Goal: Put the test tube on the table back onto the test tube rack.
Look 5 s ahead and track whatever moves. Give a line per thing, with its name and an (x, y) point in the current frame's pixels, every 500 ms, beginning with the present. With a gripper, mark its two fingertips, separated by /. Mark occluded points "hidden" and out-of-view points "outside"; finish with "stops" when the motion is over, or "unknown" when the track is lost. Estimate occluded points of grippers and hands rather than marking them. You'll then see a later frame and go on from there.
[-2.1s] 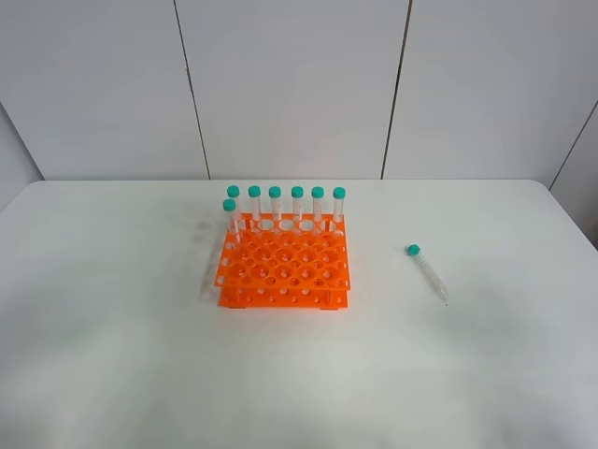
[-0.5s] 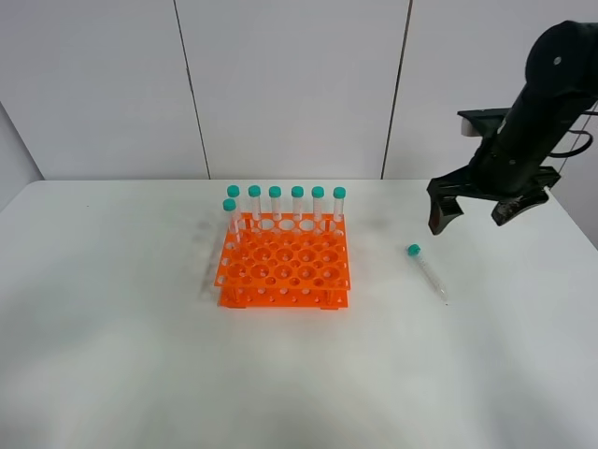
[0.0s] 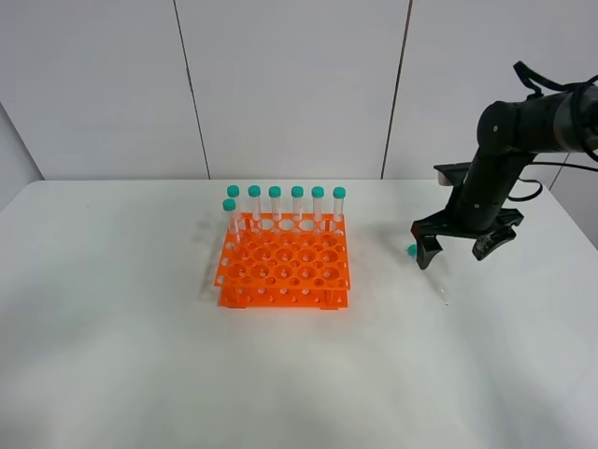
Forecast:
clear test tube with green cap: (429, 272) (429, 272) (429, 272) (429, 272) (429, 272) (429, 272) (429, 272) (429, 272) (429, 272) (433, 272) (415, 251)
right gripper: (422, 268)/(478, 259) (420, 286)/(469, 279) (420, 288)/(467, 280) (420, 289)/(466, 279) (413, 285)/(458, 274) (412, 282)/(456, 273) (416, 284)/(459, 276) (419, 286)/(460, 280) (422, 289)/(454, 284) (431, 288)/(447, 286) (419, 269)/(428, 271)

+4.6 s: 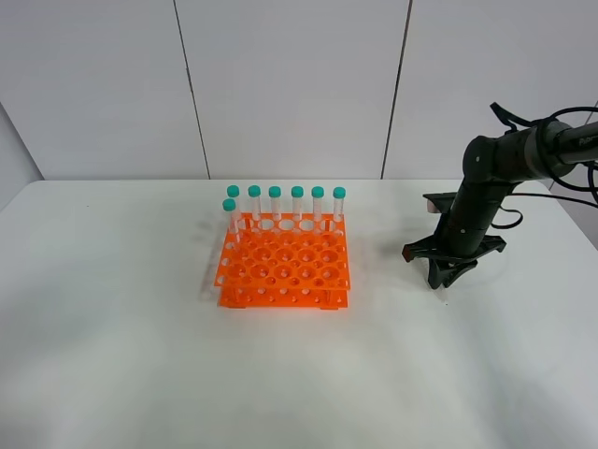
clear test tube with green cap: (434, 272) (410, 246) (387, 220) (357, 220) (325, 228) (307, 231) (306, 227) stops
left gripper: outside outside outside outside outside (129, 156)/(88, 181) (260, 160)/(218, 190) (299, 176)/(263, 201) (294, 177)/(270, 198) (293, 178)/(273, 198) (294, 180)/(276, 197)
right gripper: (434, 288)/(445, 286) (415, 264)/(424, 267) (396, 240)/(403, 248) (368, 241)/(375, 250) (336, 249)/(345, 258) (318, 252)/(327, 261) (316, 247)/(326, 258) stops

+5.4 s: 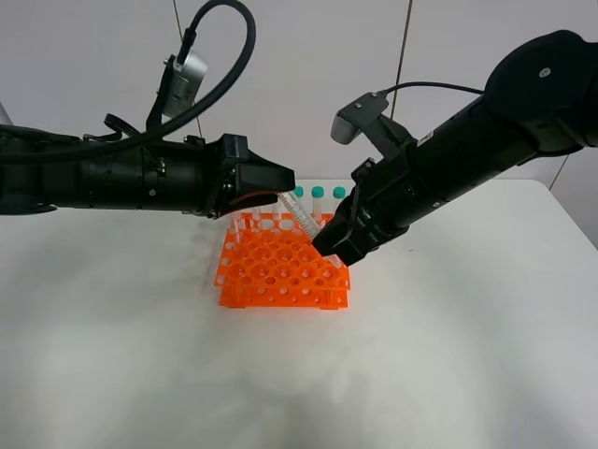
clear test tube with green cap: (306, 225) (306, 225) (306, 224) (302, 223) (302, 223) (304, 224) (305, 224) (305, 224) (305, 224) (277, 209) (256, 194)
left gripper: (294, 181)/(278, 196) (291, 182)/(279, 195) (291, 182)/(279, 195) (287, 182)/(275, 194) (286, 181)/(275, 194) (288, 182)/(277, 194) (289, 182)/(278, 195) (289, 182)/(278, 195) (289, 182)/(278, 195) (269, 172)/(258, 176) (263, 175)/(253, 162)
right gripper: (316, 245)/(325, 255) (316, 245)/(325, 255) (297, 253)/(351, 256) (405, 182)/(472, 174) (481, 203)/(560, 200) (540, 291)/(593, 292) outside outside outside outside outside

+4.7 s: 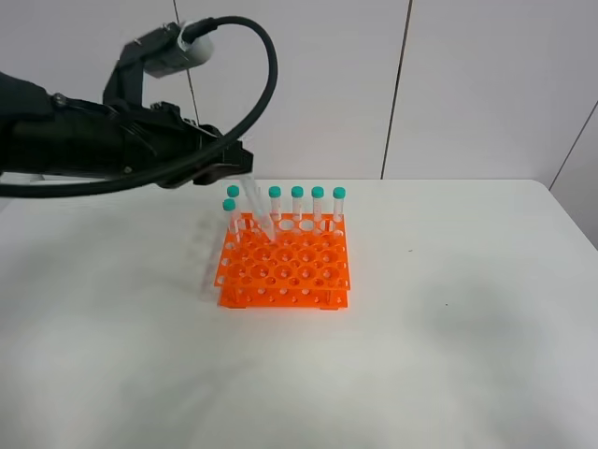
clear test tube with green cap: (254, 195) (257, 193) (263, 199) (261, 195) (253, 196) (254, 199) (255, 202) (251, 201) (251, 200) (257, 203) (255, 208)
left gripper: (252, 164)/(241, 161) (271, 185)/(263, 162) (283, 195)/(274, 173) (284, 189)/(272, 171) (275, 190)/(263, 173) (277, 192)/(264, 175) (278, 194)/(265, 177) (275, 192)/(261, 176) (275, 190)/(260, 175) (281, 192)/(265, 177) (279, 198)/(265, 183)

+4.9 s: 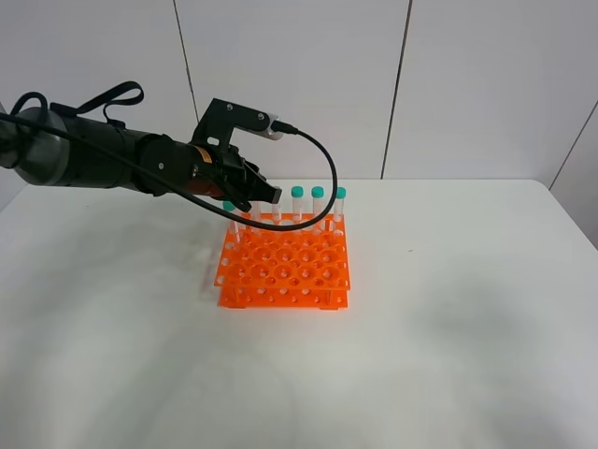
clear test tube with green cap: (255, 207) (256, 214) (256, 221) (256, 227) (256, 231) stops
left gripper: (278, 196)/(264, 181) (279, 203)/(265, 188) (279, 210)/(264, 194) (278, 216)/(263, 201) (278, 220)/(263, 202) (278, 220)/(264, 199) (278, 213)/(265, 190) (244, 201)/(239, 179) (135, 246)/(176, 239) (46, 293)/(116, 288) outside

